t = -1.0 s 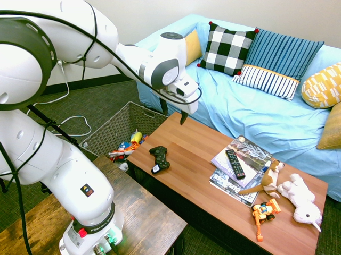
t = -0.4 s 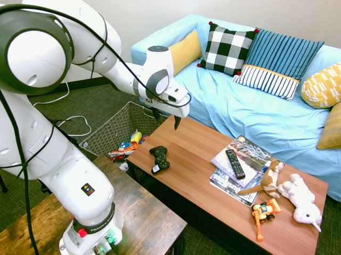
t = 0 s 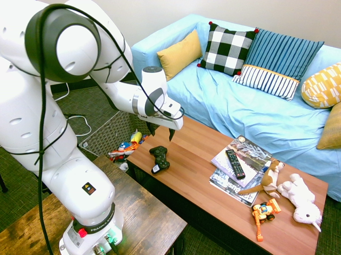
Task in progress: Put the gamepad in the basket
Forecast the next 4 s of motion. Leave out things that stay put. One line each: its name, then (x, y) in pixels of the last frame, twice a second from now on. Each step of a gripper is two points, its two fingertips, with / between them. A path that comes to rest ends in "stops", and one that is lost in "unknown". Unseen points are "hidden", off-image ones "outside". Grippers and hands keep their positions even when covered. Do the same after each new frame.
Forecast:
black gamepad: (160, 159) (160, 159) (160, 159) (159, 160) (158, 161) (147, 138) (135, 114) (130, 122) (127, 132)
gripper: (170, 138)/(155, 133) (168, 144)/(153, 141) (164, 152)/(149, 149) (167, 157)/(153, 154) (167, 159)/(154, 156) (161, 147)/(152, 145) (142, 111)/(133, 109) (131, 120)/(123, 119) (133, 134)/(126, 132)

